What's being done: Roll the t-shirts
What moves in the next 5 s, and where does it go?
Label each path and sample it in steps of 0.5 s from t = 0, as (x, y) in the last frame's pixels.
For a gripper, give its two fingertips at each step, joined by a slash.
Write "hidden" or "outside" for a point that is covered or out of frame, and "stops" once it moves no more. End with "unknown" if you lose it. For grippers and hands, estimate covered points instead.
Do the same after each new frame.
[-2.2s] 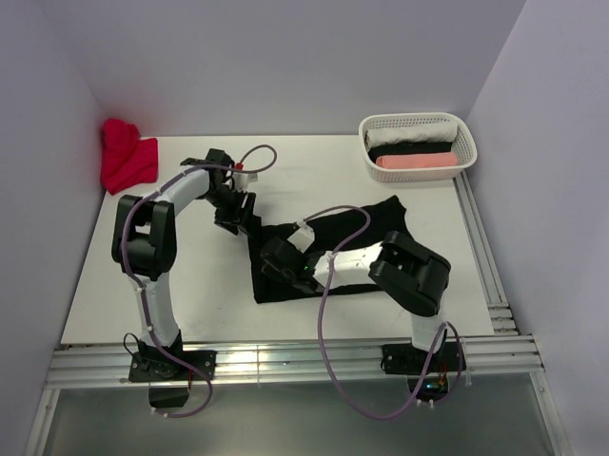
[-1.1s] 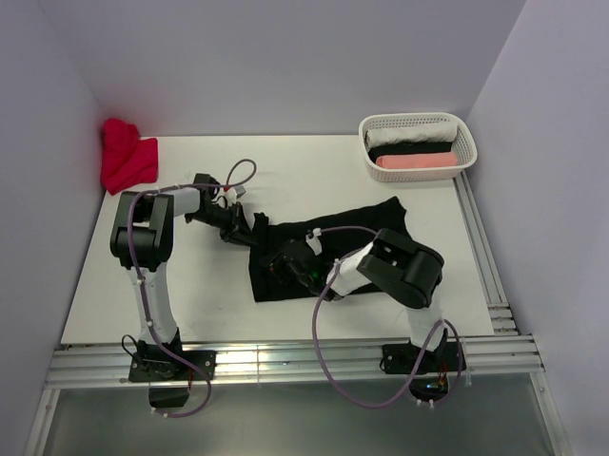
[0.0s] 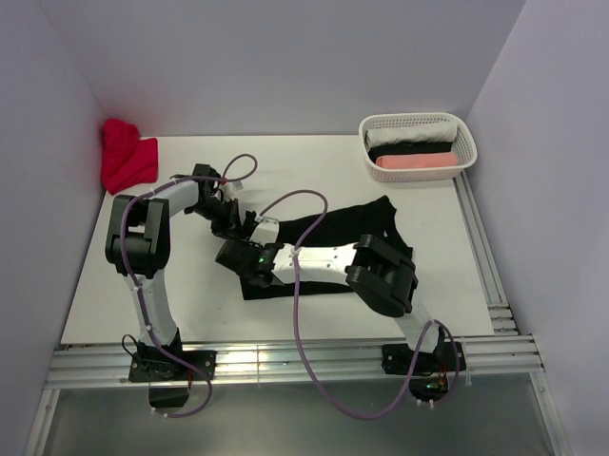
black t-shirt: (328, 252) (328, 252) (327, 252) (326, 253) (326, 253) (326, 253) (325, 252) (319, 253) (313, 254) stops
robot's left gripper: (245, 242)/(245, 242) (243, 243)/(243, 243) (243, 244)/(243, 244) (244, 244)/(244, 244) (244, 244)/(244, 244) (244, 243)/(244, 243) (241, 236)/(248, 234) (227, 218)/(238, 215) (229, 238)/(240, 235) (240, 237)/(240, 237) (237, 231)/(237, 231)
robot's right gripper: (247, 266)/(252, 267) (244, 279)/(249, 280) (247, 280)/(257, 281) (239, 254)/(251, 255) (237, 252)/(251, 252) (237, 256)/(251, 256) (245, 256)/(247, 257) (240, 256)/(241, 257) (236, 260)/(237, 261) (237, 260)/(238, 261) (234, 262)/(245, 267)

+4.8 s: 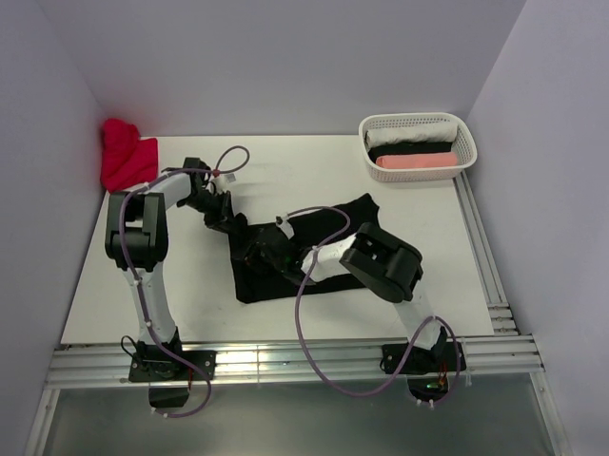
robot's left gripper: (238, 234)/(238, 234) (237, 230)/(237, 230) (237, 229)/(237, 229) (231, 223)/(242, 221) (225, 226)/(235, 222) (230, 229)/(238, 222) (229, 237)/(235, 231) (241, 235)/(244, 232) (245, 232)/(247, 232) stops
robot's right gripper: (233, 257)/(240, 261) (242, 265)/(256, 269) (247, 270)/(249, 270) (251, 273)/(252, 273) (251, 274)/(252, 274) (250, 275)/(251, 275) (250, 275)/(251, 275) (250, 274)/(250, 275) (252, 272)/(261, 277) (254, 276)/(266, 280) (254, 282)/(264, 285)

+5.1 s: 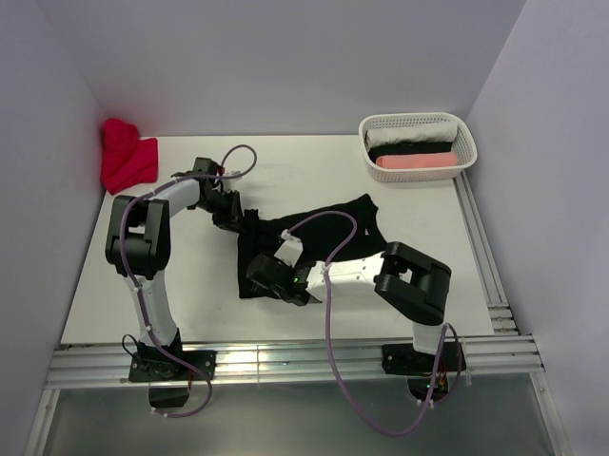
robot's left gripper: (245, 232)/(247, 231) (246, 232)/(248, 232) (245, 232)/(247, 231) (245, 231)/(247, 231) (245, 231)/(247, 230) (245, 230)/(247, 230) (239, 228)/(250, 227) (211, 196)/(227, 193) (216, 220)/(230, 217) (239, 226)/(252, 224) (246, 227)/(257, 225)
robot's right gripper: (255, 284)/(265, 286) (256, 284)/(268, 287) (236, 247)/(251, 250) (235, 243)/(249, 244) (234, 248)/(248, 248) (239, 255)/(253, 255) (245, 256)/(249, 256) (238, 259)/(242, 260) (236, 245)/(238, 247) (247, 250)/(249, 253) (254, 247)/(260, 254)

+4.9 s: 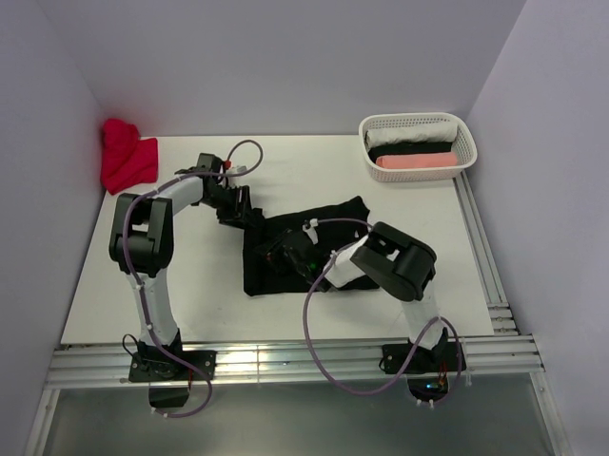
robot's left gripper: (245, 227)/(256, 225) (246, 225)/(257, 224) (245, 224)/(258, 224) (246, 221)/(263, 221) (243, 222)/(257, 220) (258, 228)/(261, 226) (257, 228)/(261, 227) (256, 227)/(259, 226) (253, 227)/(257, 226) (252, 227)/(256, 226) (236, 227)/(240, 227)
robot's right gripper: (254, 249)/(258, 254) (246, 241)/(259, 248) (245, 259)/(255, 261) (258, 268)/(267, 270) (260, 270)/(268, 272) (262, 269)/(270, 271) (255, 256)/(268, 257) (251, 269)/(266, 269) (246, 273)/(263, 271) (246, 275)/(260, 273) (229, 275)/(234, 274)

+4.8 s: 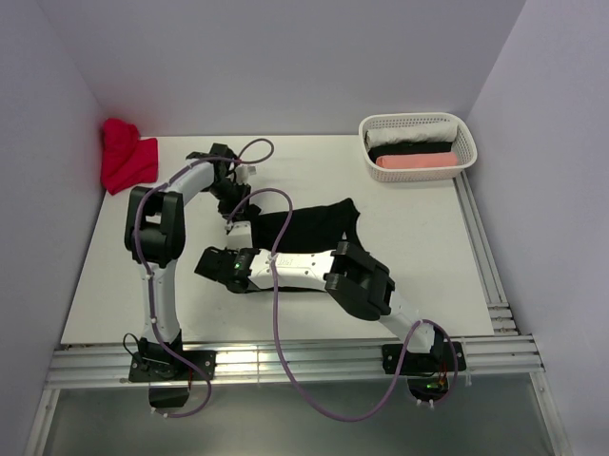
black t-shirt: (305, 250) (299, 251) (293, 252) (292, 253) (293, 253) (293, 252) (294, 252) (296, 251) (302, 249) (304, 248) (295, 249)
robot's left gripper: (245, 226)/(249, 226) (230, 227)/(238, 227) (226, 219)/(244, 219) (228, 221)/(236, 218) (237, 229)/(243, 228) (241, 228)/(246, 228) (243, 225)/(249, 225) (243, 225)/(249, 225) (240, 223)/(255, 225) (238, 219)/(251, 217) (246, 230)/(250, 228)
robot's right gripper: (240, 274)/(246, 274) (230, 274)/(235, 275) (236, 275)/(239, 277) (239, 278)/(241, 281) (240, 278)/(242, 281) (242, 272)/(254, 280) (228, 256)/(245, 261) (238, 263)/(254, 264) (262, 267)/(267, 268) (260, 266)/(263, 267) (246, 266)/(249, 269)

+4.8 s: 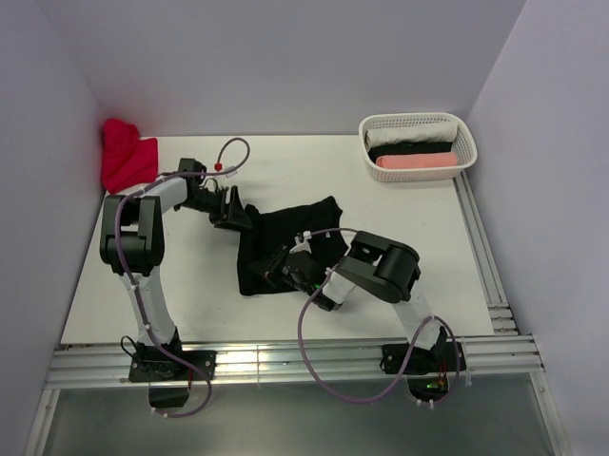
robot's left gripper: (243, 229)/(252, 226) (244, 231)/(246, 230) (244, 230)/(247, 229) (245, 229)/(248, 229) (245, 229)/(249, 229) (245, 229)/(249, 229) (242, 228)/(253, 227) (230, 205)/(247, 203) (230, 220)/(244, 218) (246, 226)/(256, 225) (249, 229)/(258, 229)
robot's right gripper: (248, 266)/(250, 268) (244, 260)/(254, 268) (233, 254)/(251, 259) (239, 266)/(257, 268) (237, 264)/(255, 264) (235, 270)/(252, 268) (242, 272)/(255, 271) (248, 271)/(254, 272) (239, 268)/(243, 271) (250, 272)/(252, 275) (247, 265)/(257, 274)

